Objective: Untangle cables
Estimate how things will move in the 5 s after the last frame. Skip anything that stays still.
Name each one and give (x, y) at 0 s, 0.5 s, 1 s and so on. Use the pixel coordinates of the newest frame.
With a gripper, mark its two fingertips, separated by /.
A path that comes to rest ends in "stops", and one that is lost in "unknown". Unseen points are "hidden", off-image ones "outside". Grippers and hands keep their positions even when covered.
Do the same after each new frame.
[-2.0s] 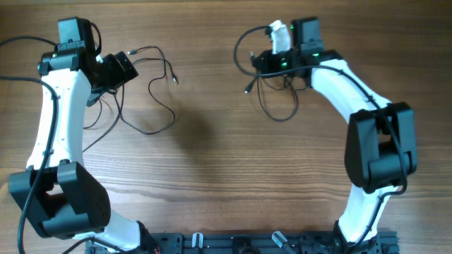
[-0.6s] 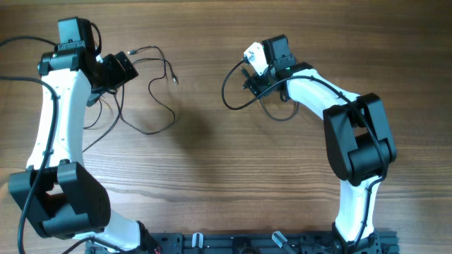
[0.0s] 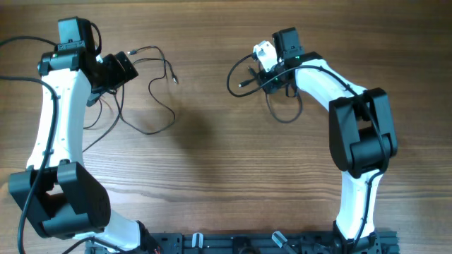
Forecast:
black USB cable: (278, 92) (267, 98) (237, 95) (221, 99) (213, 103) stops
robot's left gripper: (102, 92)/(132, 74) (102, 92)/(132, 73) (102, 92)/(132, 73) (102, 92)/(132, 74) (102, 92)/(132, 74) (102, 92)/(132, 74) (102, 92)/(132, 74) (102, 92)/(132, 74) (102, 94)/(132, 75) (104, 64)/(136, 44) (136, 79)/(164, 65)
robot's right gripper: (260, 86)/(271, 78) (264, 104)/(265, 104) (208, 66)/(208, 66) (189, 75)/(190, 75) (179, 81)/(207, 79) (244, 86)/(274, 88) (268, 85)/(298, 86) (261, 58)/(291, 60) stops

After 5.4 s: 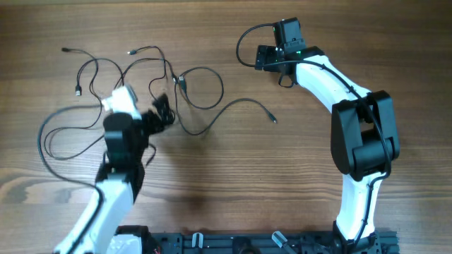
robot's left gripper: (135, 106)/(165, 98) (142, 151)/(173, 148) (126, 134)/(163, 136) stops
robot's right gripper: (261, 58)/(291, 60) (261, 58)/(291, 60) (261, 58)/(291, 60) (261, 58)/(291, 60) (261, 58)/(291, 60) (261, 57)/(291, 60) (261, 52)/(291, 55) outside outside/(381, 6) (346, 27)/(399, 34) (369, 79)/(421, 81)

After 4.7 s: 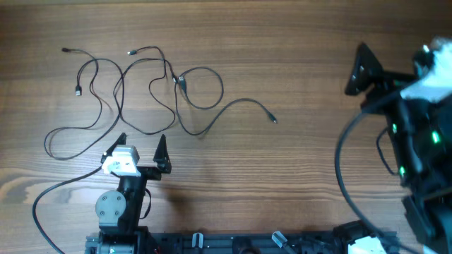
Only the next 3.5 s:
robot's right gripper: (363, 48)/(418, 54) (373, 107)/(429, 101) (358, 129)/(410, 122) (329, 128)/(368, 128) stops

